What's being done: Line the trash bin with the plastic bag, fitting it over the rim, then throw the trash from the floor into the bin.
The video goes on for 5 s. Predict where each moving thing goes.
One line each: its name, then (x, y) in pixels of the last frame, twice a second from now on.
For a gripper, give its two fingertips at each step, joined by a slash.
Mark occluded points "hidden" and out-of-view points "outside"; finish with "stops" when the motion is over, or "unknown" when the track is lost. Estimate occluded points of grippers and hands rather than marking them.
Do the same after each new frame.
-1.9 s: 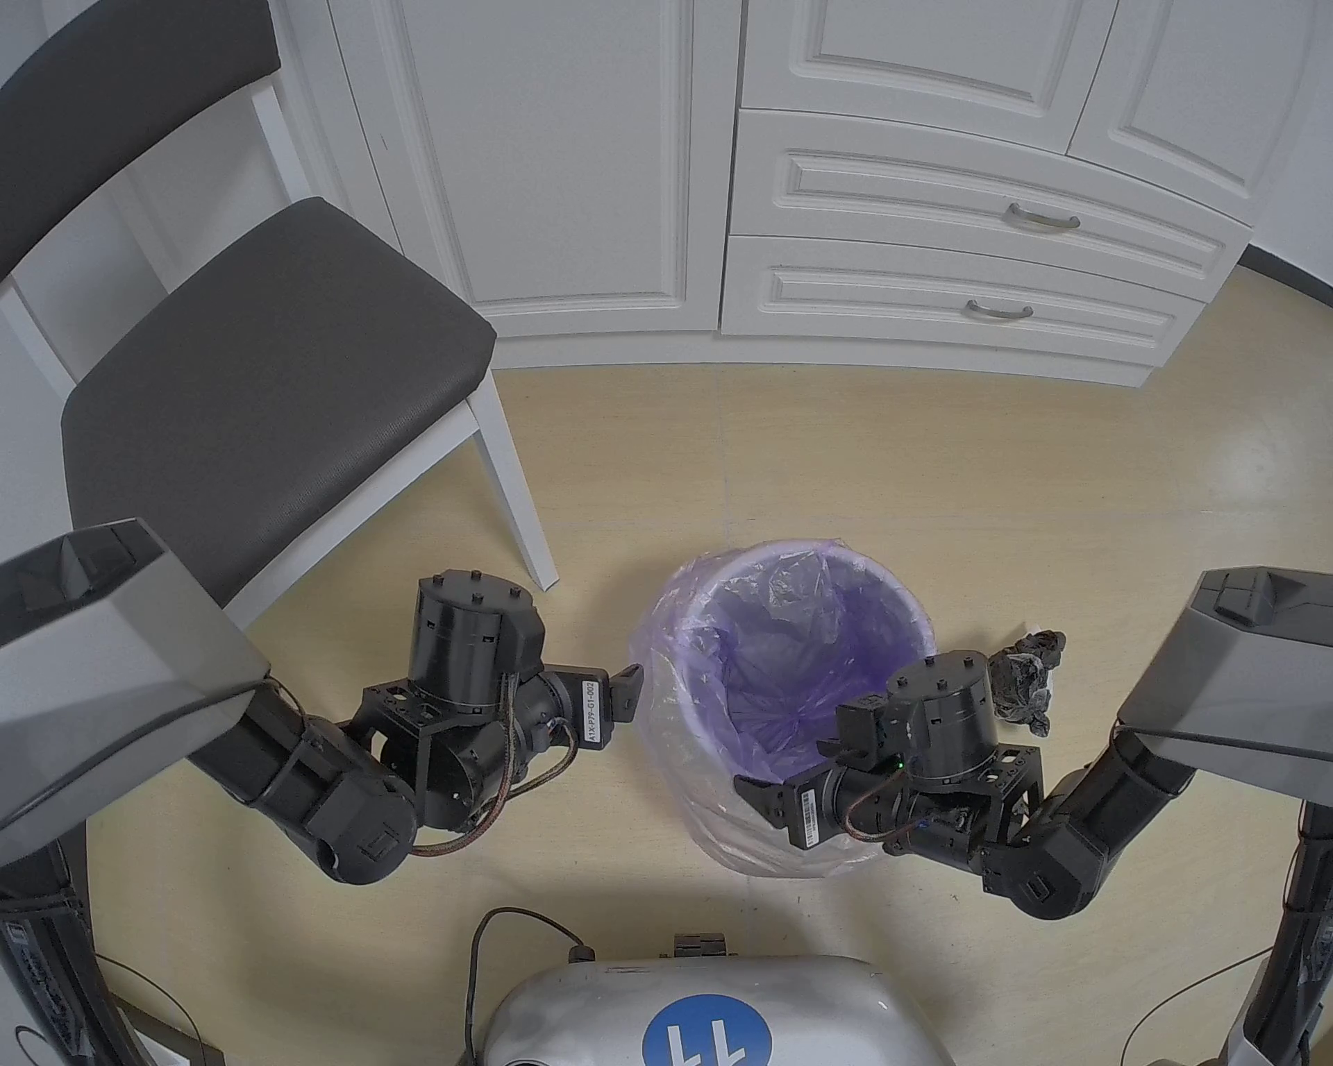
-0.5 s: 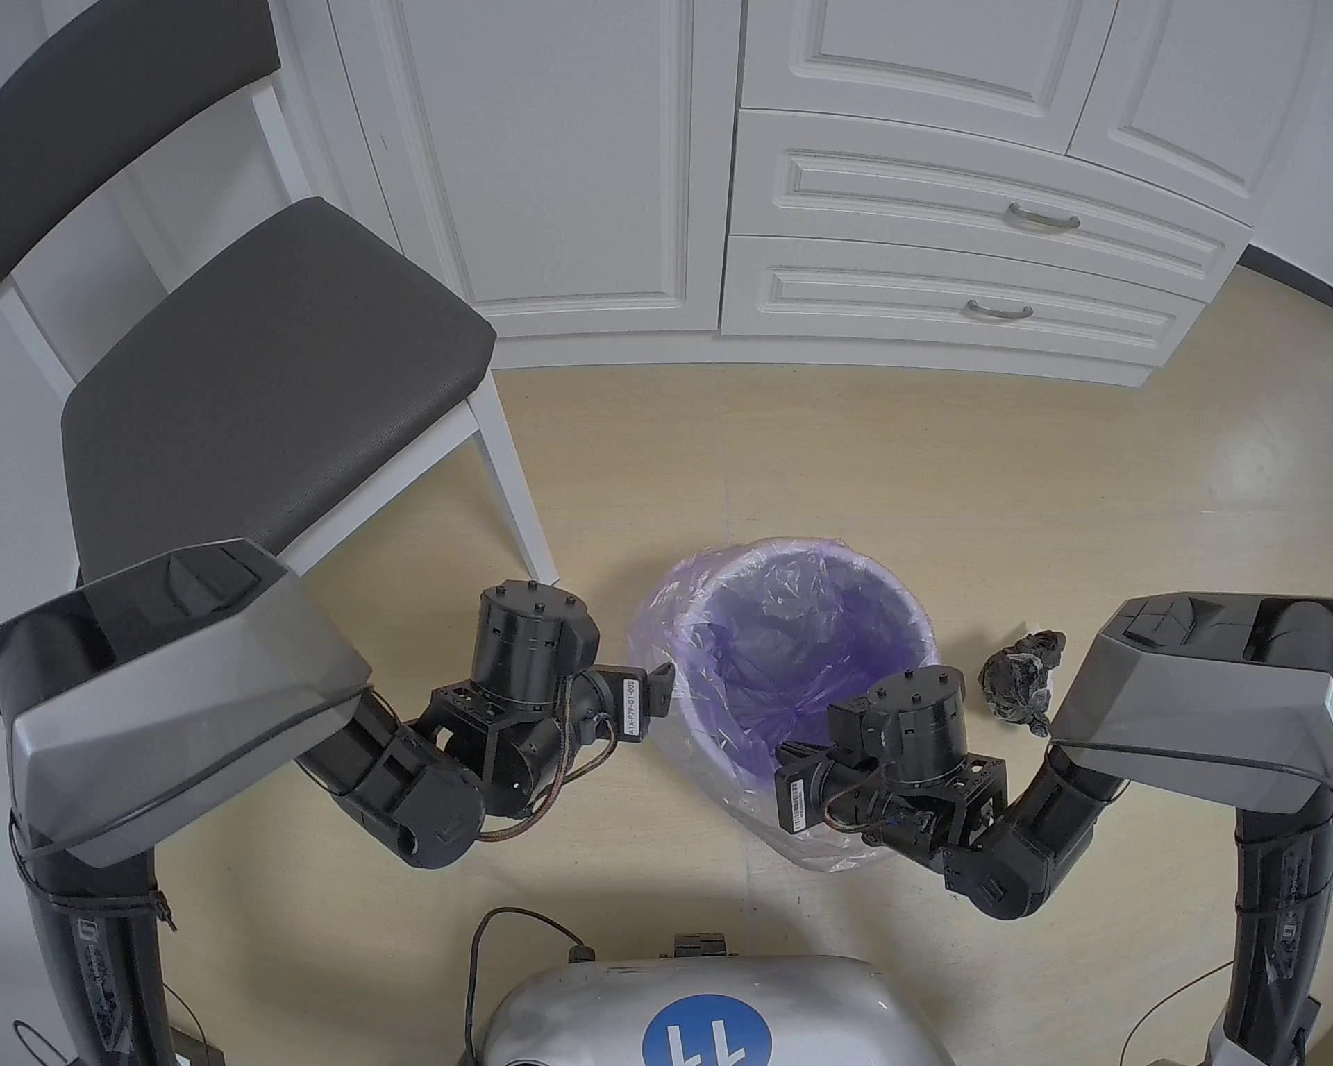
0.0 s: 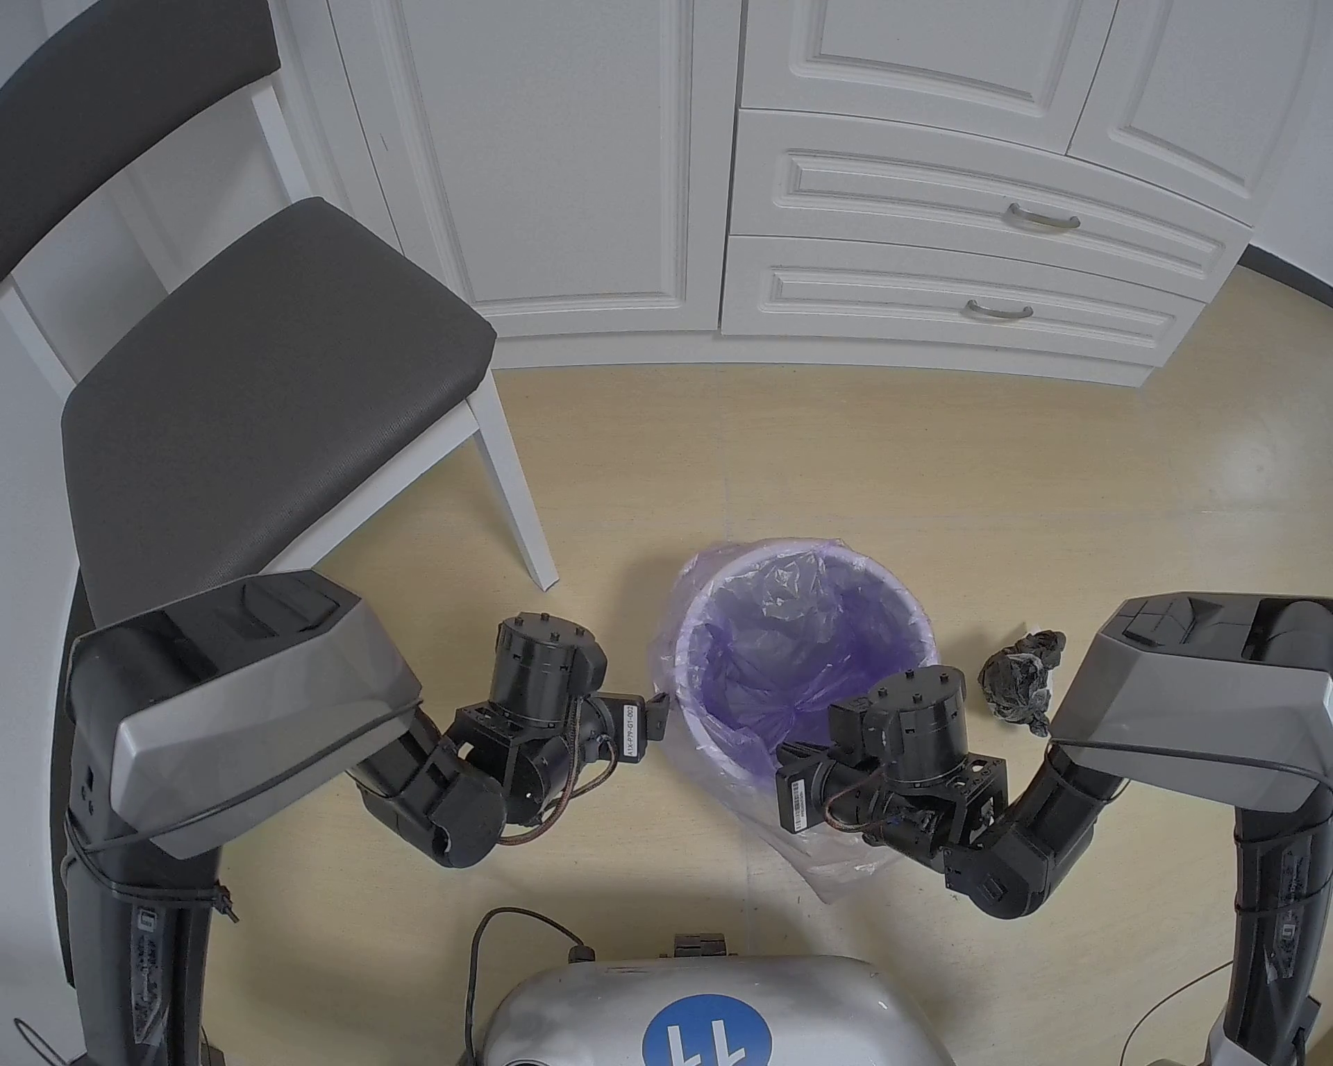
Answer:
robot's left gripper: (561, 695)/(661, 705) (552, 704)/(652, 713) (542, 688)/(650, 701) (517, 666)/(632, 678) (490, 655)/(608, 670) (408, 599)/(534, 637) (376, 567)/(505, 606) (376, 565)/(505, 603) (384, 570)/(512, 607) (391, 580)/(517, 616) (391, 582)/(517, 619)
robot's right gripper: (782, 752)/(787, 750) (788, 742)/(793, 741) (811, 727)/(816, 725) (845, 692)/(850, 690) (969, 676)/(974, 674) (1038, 643)/(1103, 631) (1021, 678)/(1093, 670) (1005, 675)/(1073, 683) (988, 661)/(1045, 677) (1014, 681)/(1017, 681) (1015, 681)/(1019, 682)

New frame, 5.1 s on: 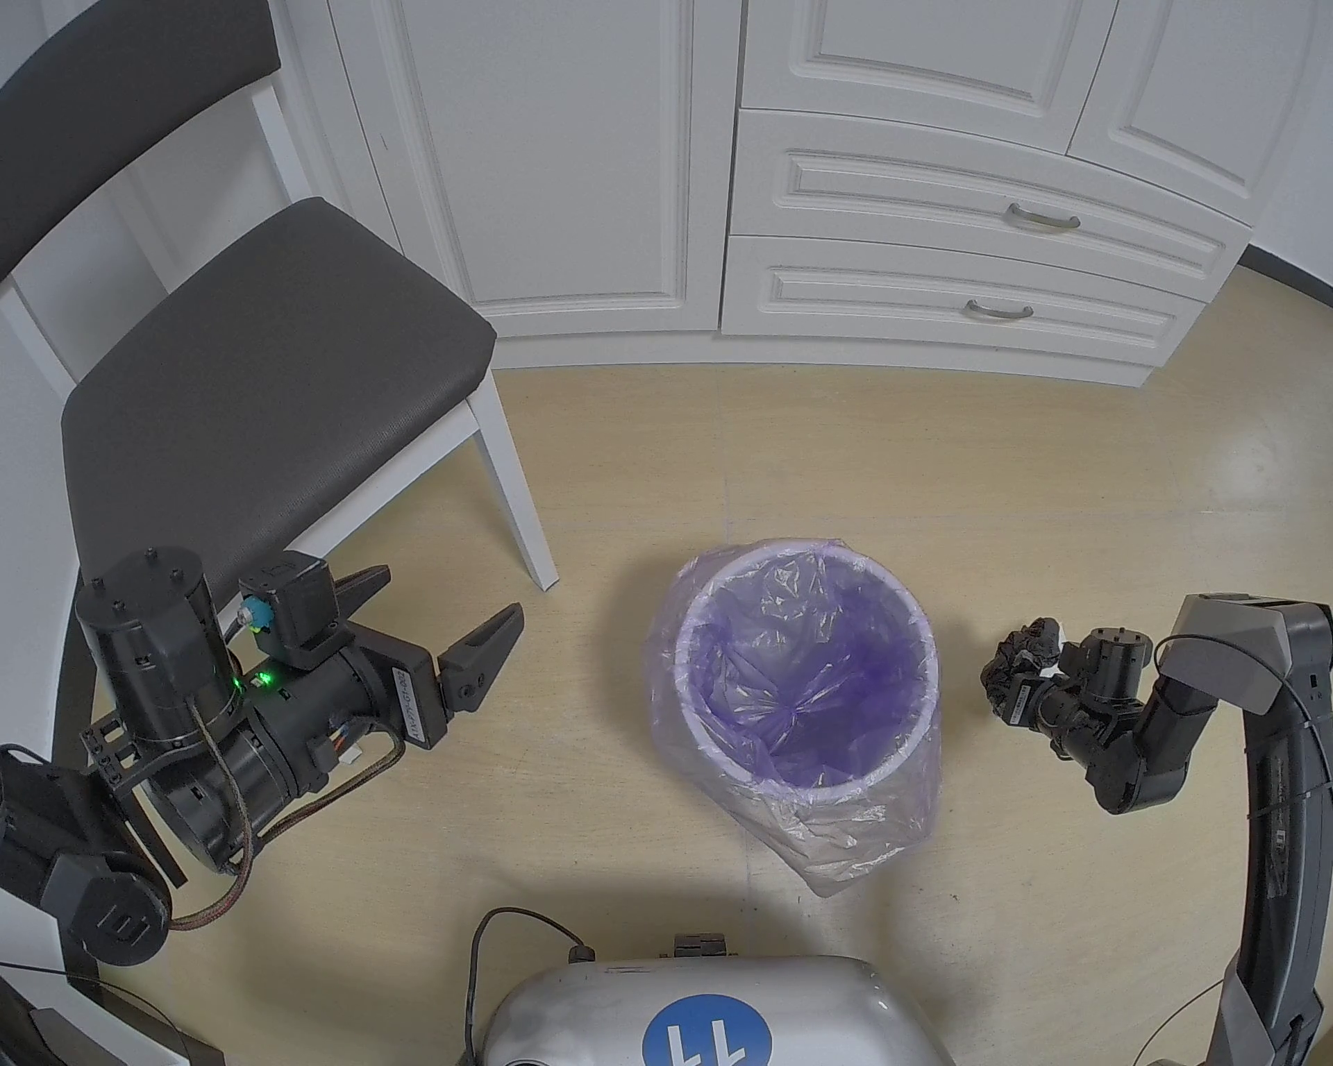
crumpled black trash: (1023, 668) (1014, 645) (1031, 610) (1034, 593) (1037, 576) (1056, 534) (1066, 498) (1053, 483) (1025, 487) (987, 503) (927, 519)
robot's right gripper: (1015, 679)/(1019, 680) (1011, 661)/(1016, 661) (1027, 626)/(1032, 626) (1031, 599)/(1035, 600) (1032, 592)/(1037, 592) (1055, 546)/(1060, 546) (1071, 510)/(1077, 510) (1046, 498)/(1052, 498) (1019, 504)/(1025, 504) (981, 522)/(988, 522) (922, 535)/(929, 535)

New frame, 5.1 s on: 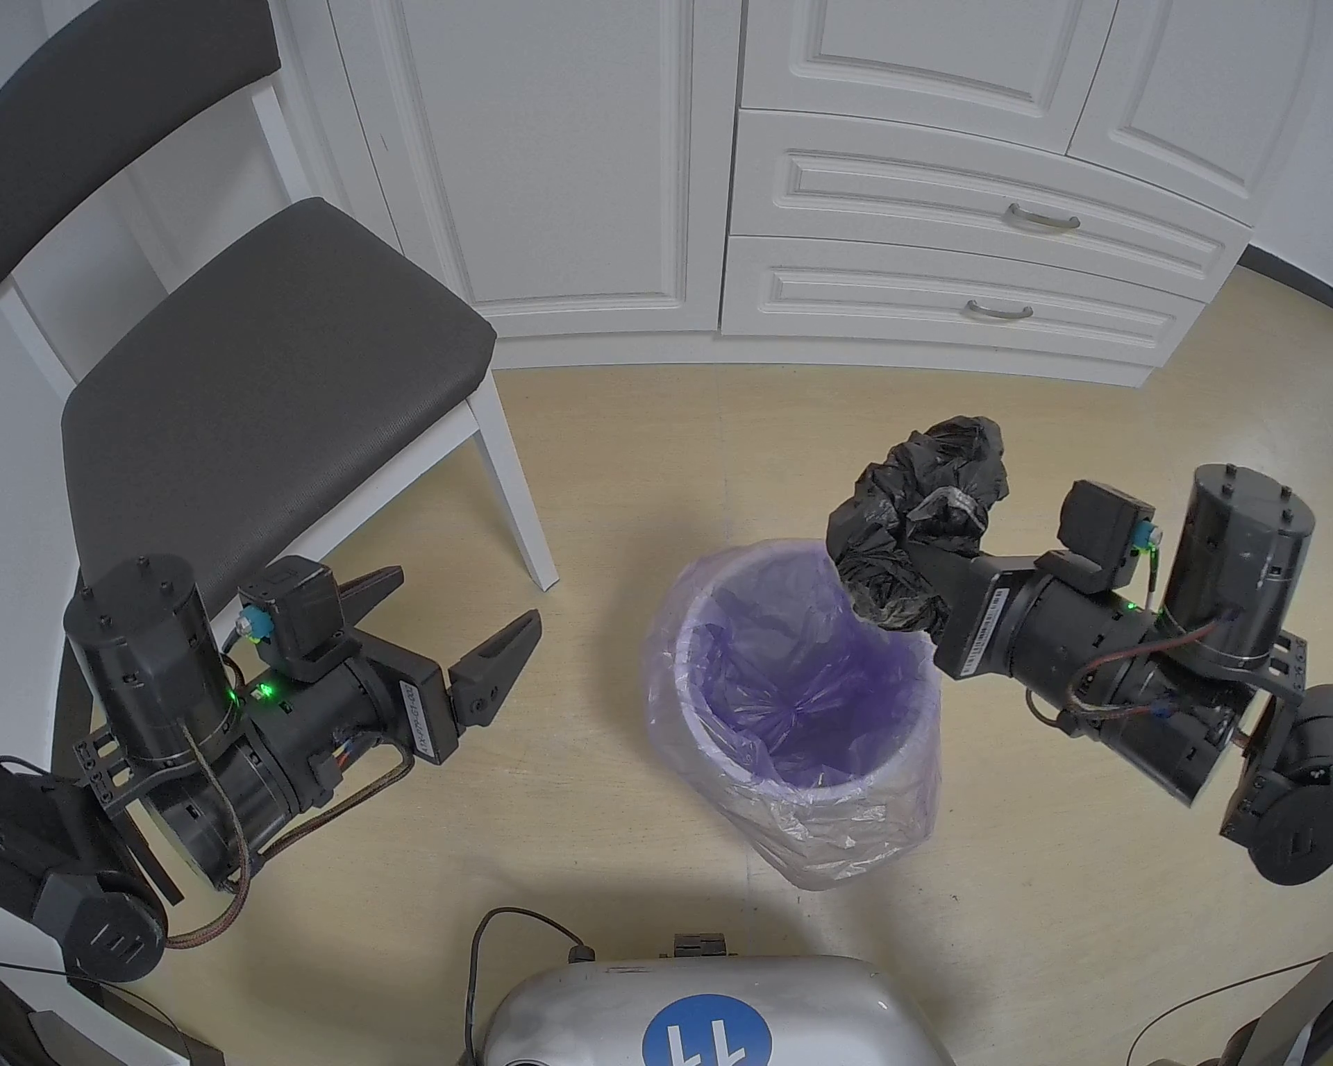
crumpled black trash: (914, 523) (844, 609) (809, 672) (803, 690) (814, 692) (839, 675) (792, 687) (754, 704) stops
robot's right gripper: (906, 542)/(913, 542) (819, 636)/(826, 637) (798, 692)/(804, 693) (787, 693)/(792, 694) (758, 670)/(836, 702) (773, 643)/(857, 675) (826, 575)/(918, 608) (846, 538)/(936, 576) (873, 579)/(971, 583) (968, 689)/(1058, 647) (980, 735)/(1062, 685)

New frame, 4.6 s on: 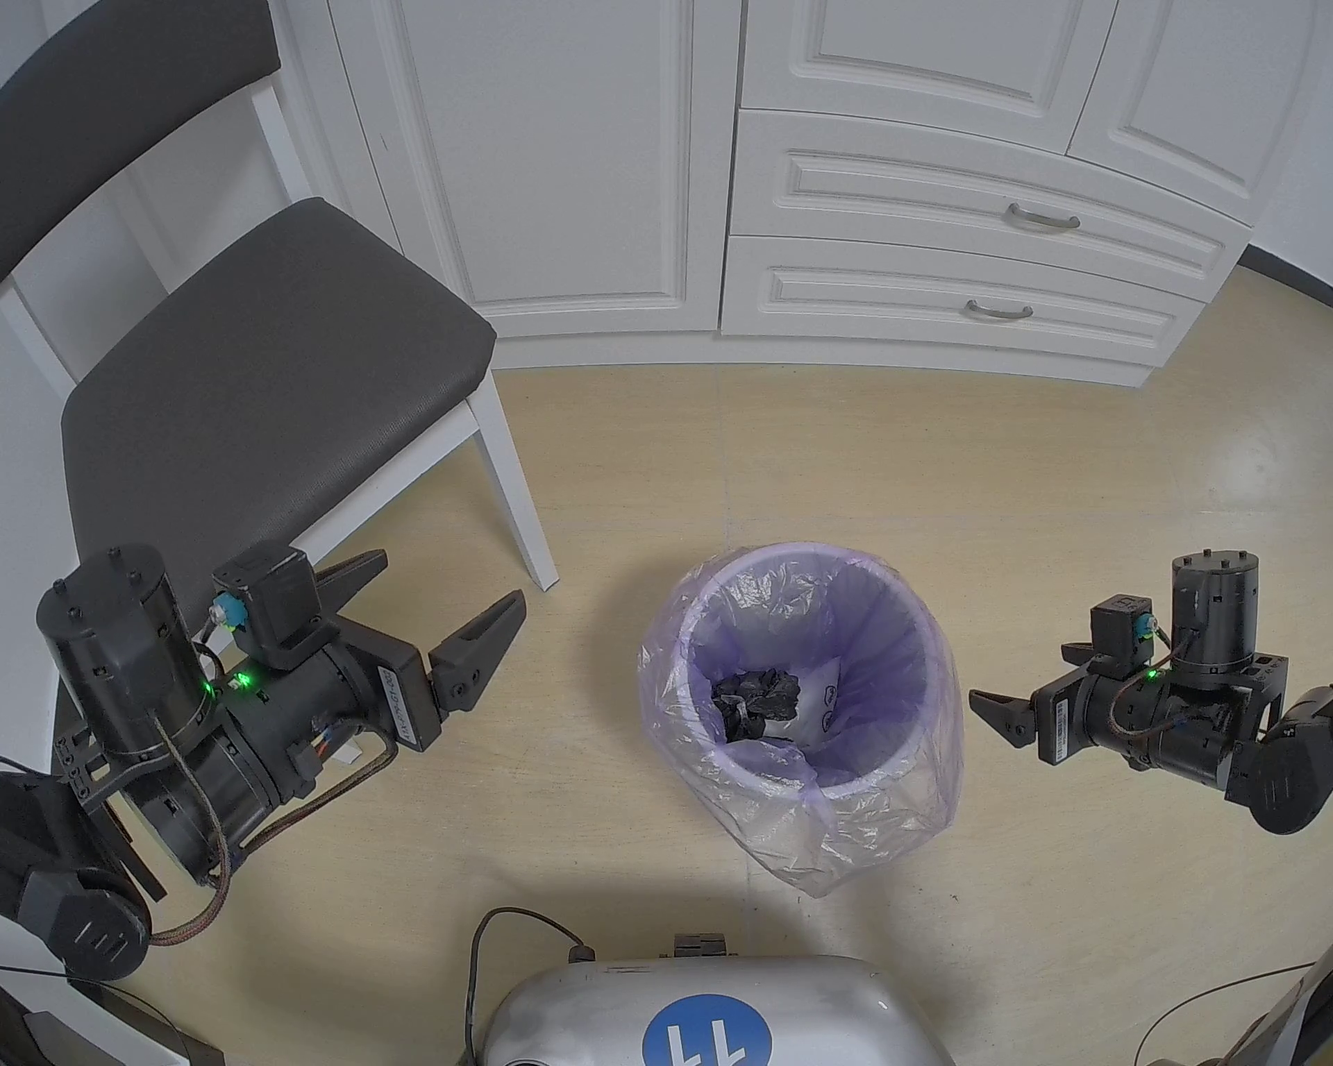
robot's left gripper: (387, 567)/(518, 607) (388, 569)/(519, 609) (388, 569)/(520, 608) (385, 565)/(515, 603) (386, 570)/(516, 609) (388, 571)/(518, 609) (393, 576)/(522, 615) (366, 589)/(500, 640) (178, 540)/(301, 567) outside/(54, 579) outside
robot's right gripper: (975, 697)/(1063, 653) (973, 748)/(1055, 697) (944, 770)/(1024, 722) (896, 760)/(976, 730) (885, 790)/(963, 762) (885, 774)/(964, 756) (877, 781)/(954, 770) (953, 783)/(1024, 757) (1105, 648)/(1171, 651) outside (716, 141)/outside

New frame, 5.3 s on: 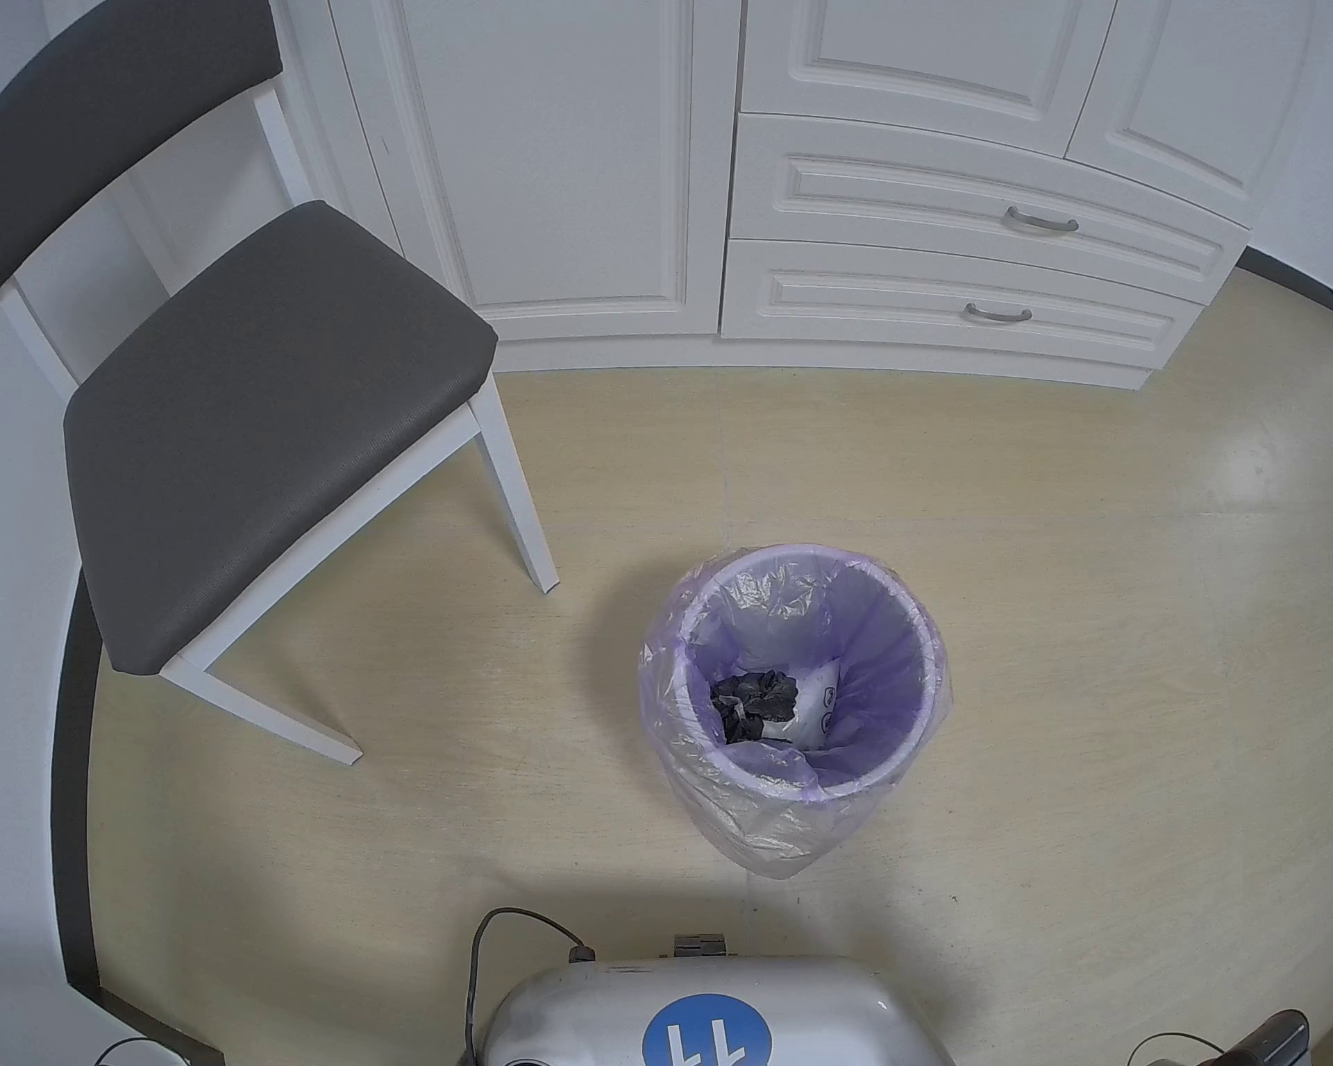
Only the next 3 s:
robot's left gripper: outside outside/(43, 860) (34, 885)/(122, 917) (57, 895)/(153, 944) stops
robot's right gripper: outside outside (1277, 870)/outside (1261, 885)/(1329, 842) (1251, 896)/(1327, 840) (1242, 906)/(1313, 859) (1245, 902)/(1316, 858)

